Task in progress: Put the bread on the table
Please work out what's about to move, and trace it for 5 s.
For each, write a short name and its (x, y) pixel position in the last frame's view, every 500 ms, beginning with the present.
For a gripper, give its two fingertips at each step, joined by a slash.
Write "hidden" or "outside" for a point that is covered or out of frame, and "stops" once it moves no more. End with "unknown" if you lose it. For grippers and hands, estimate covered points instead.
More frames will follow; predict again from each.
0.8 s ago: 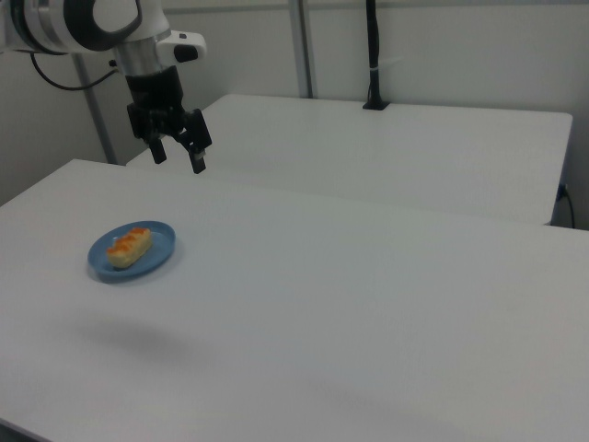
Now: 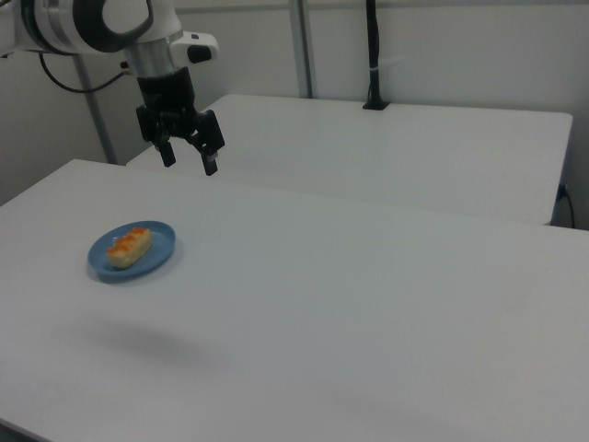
toasted bread loaf: (130, 248) (130, 248) (130, 248) (130, 248) (130, 248) (130, 248) (130, 248) (131, 240) (147, 224) (201, 225) (222, 250)
gripper: (210, 172)/(172, 165) (202, 172)/(164, 164) (169, 175)/(134, 166) (145, 198)/(113, 190) (139, 235)/(109, 229) (137, 244)/(109, 238) (140, 249)/(112, 243) (132, 253)/(118, 249) (147, 227)/(134, 225) (213, 233)/(199, 232) (250, 261)/(232, 260)

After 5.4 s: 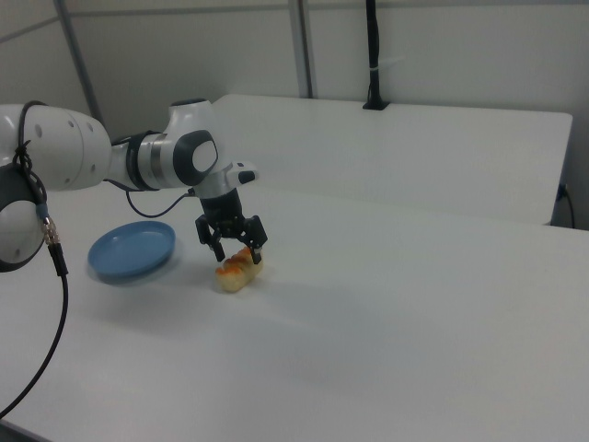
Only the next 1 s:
gripper: (256, 263)/(223, 261) (242, 220)/(208, 218) (192, 173)/(157, 169)

